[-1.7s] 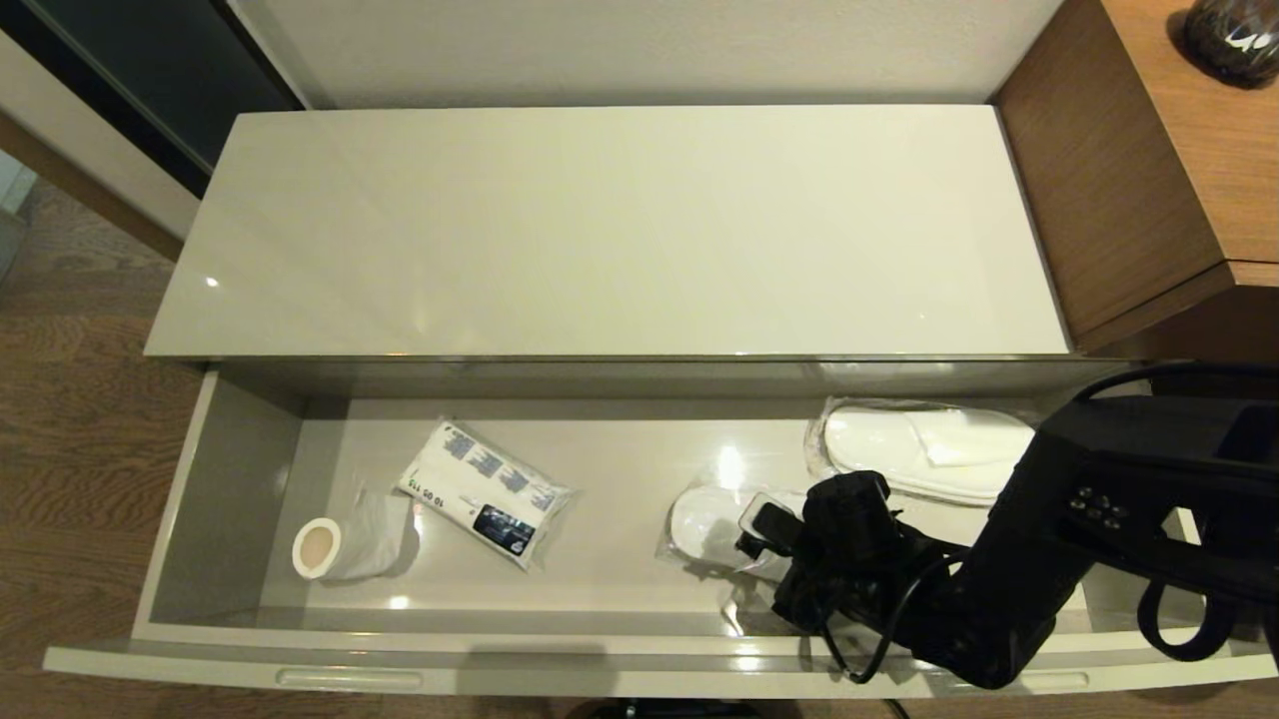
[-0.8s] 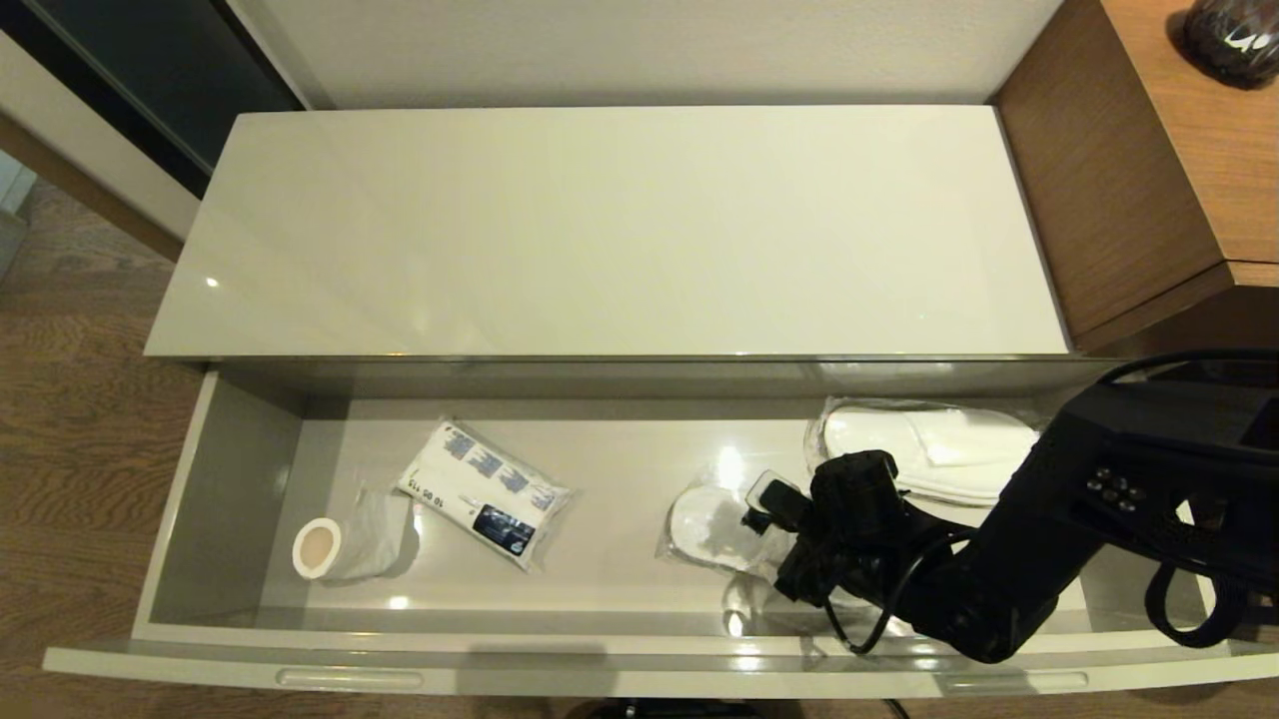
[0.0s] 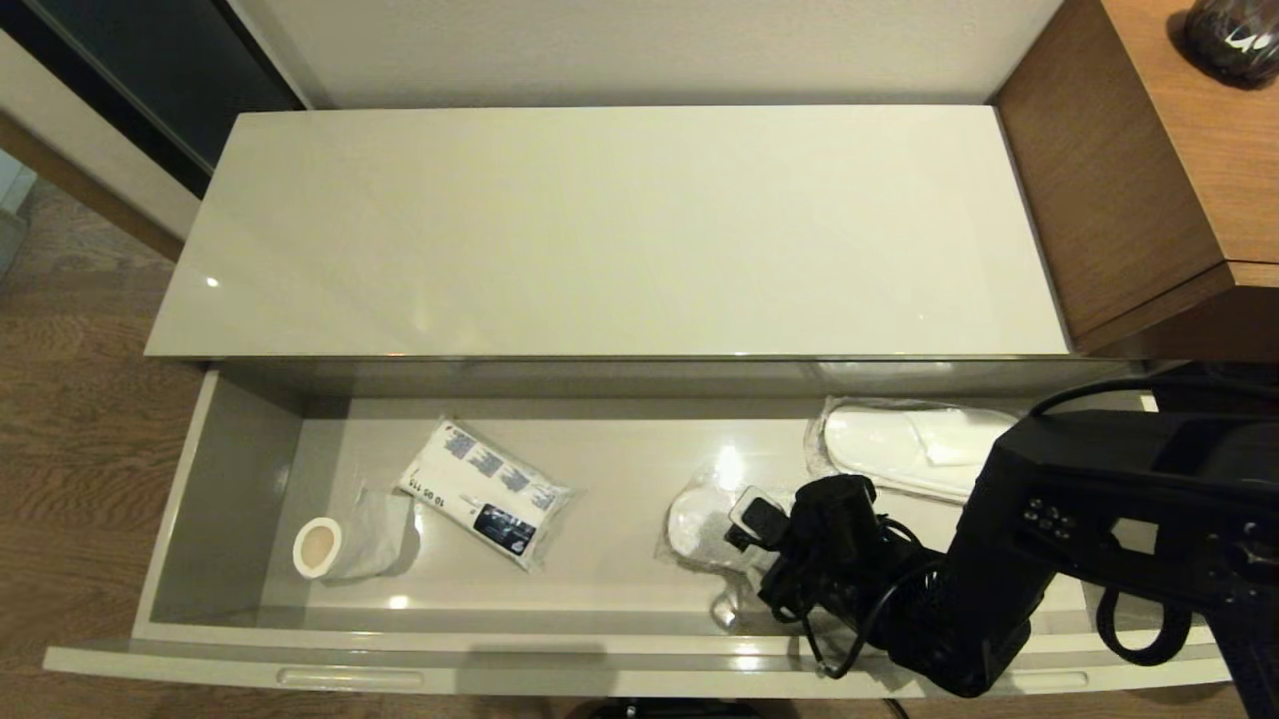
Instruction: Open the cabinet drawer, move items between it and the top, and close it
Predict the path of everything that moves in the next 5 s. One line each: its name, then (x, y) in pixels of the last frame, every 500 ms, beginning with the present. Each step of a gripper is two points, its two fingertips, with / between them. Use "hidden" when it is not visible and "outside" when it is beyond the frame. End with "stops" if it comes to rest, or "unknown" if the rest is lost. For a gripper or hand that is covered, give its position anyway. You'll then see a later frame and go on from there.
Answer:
white slippers in plastic wrap: (787, 555) (787, 556) (786, 557) (786, 557) (789, 554) (793, 551) (801, 549) (813, 553) (831, 552) (866, 526) (914, 485)
robot's right gripper: (752, 582)/(796, 512) (750, 589)/(793, 518) (749, 596)/(791, 525) (748, 598)/(789, 527) (756, 598)/(782, 552) (763, 571)/(780, 544) (774, 558)/(780, 548) (788, 553)/(793, 545) (804, 548)/(808, 541) (821, 534)/(825, 527) (851, 508)/(855, 501)

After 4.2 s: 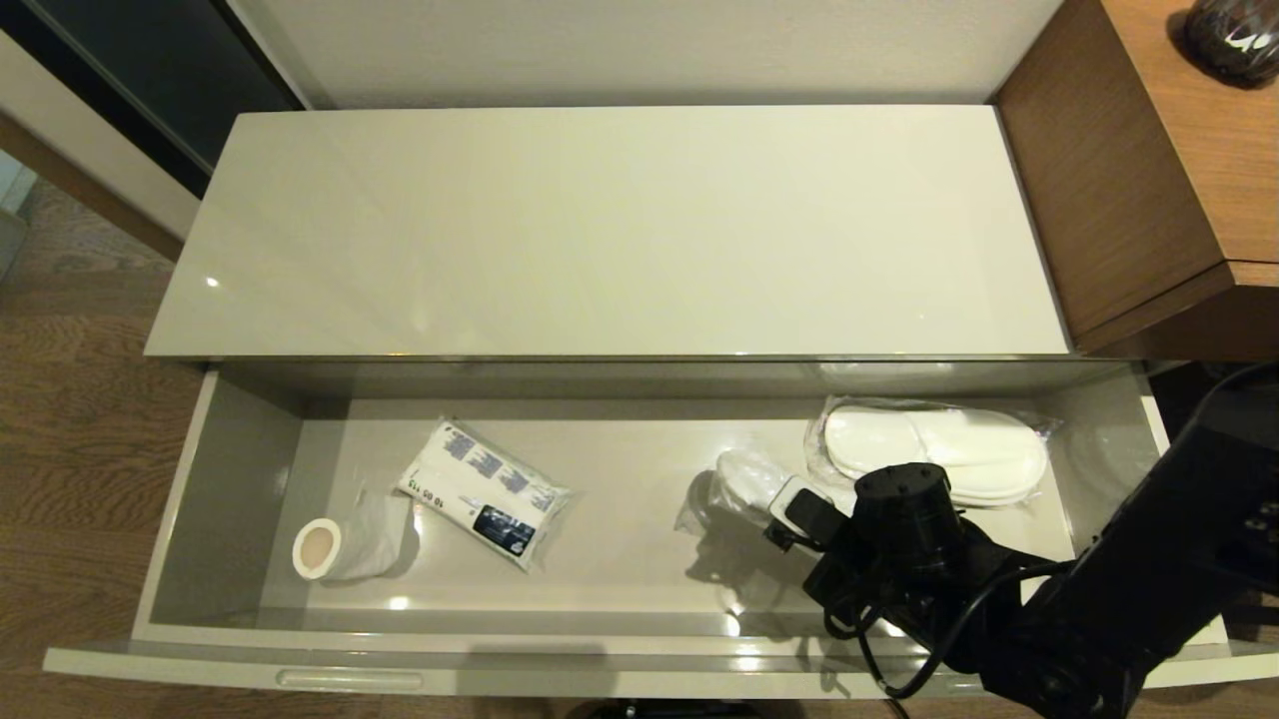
white slippers in plastic wrap: (837, 551) (885, 510) (933, 468) (977, 427) (973, 391) (970, 356) (967, 332) (990, 335) stops
robot's right gripper: (808, 545)/(812, 538) (830, 525)/(835, 518) (870, 495)/(875, 488) (959, 429)/(965, 421) (1015, 348)/(1023, 340) (937, 338)/(945, 332) (914, 349)/(921, 344) (943, 333)/(951, 328) (955, 321)/(963, 315) (947, 321)/(954, 315) (945, 321)/(952, 316)

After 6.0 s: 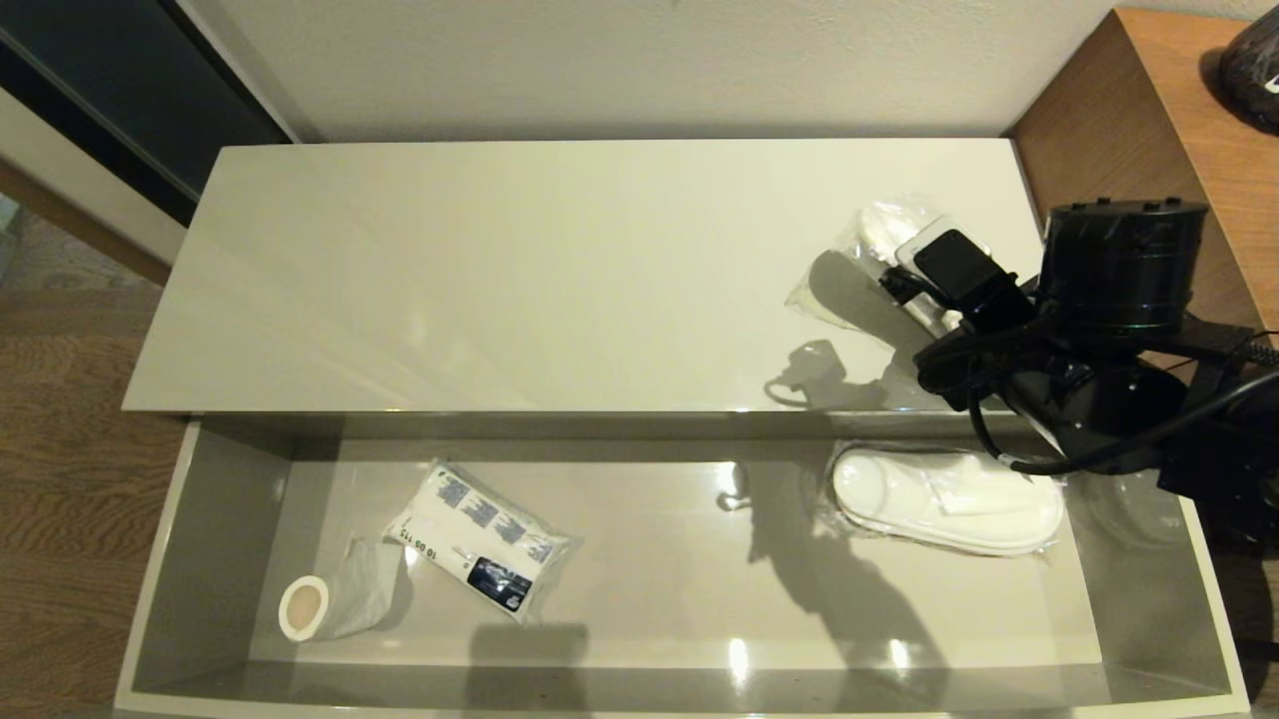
white slippers in plastic wrap: (991, 328) (965, 328) (961, 328) stops
robot's right gripper: (943, 323)/(950, 317) (915, 336)/(925, 328) (888, 354)/(949, 305) (945, 324)/(1048, 250) (1268, 187)/(1275, 183) outside outside stops

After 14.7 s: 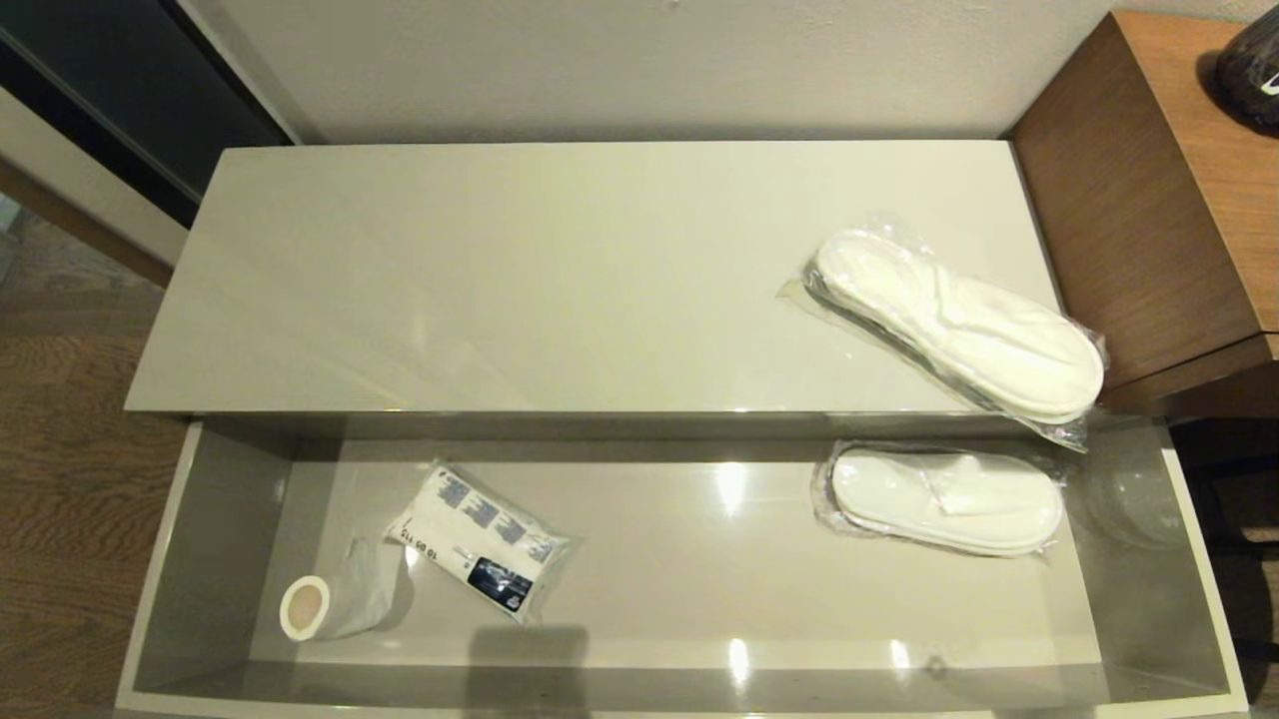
white slippers in plastic wrap: (953, 328) (953, 328) (953, 328) (953, 328) (953, 328) (951, 319) (943, 294) (938, 275) (933, 260) stops
robot's left gripper: outside outside outside outside outside outside outside outside outside (291, 703)/(294, 702) outside

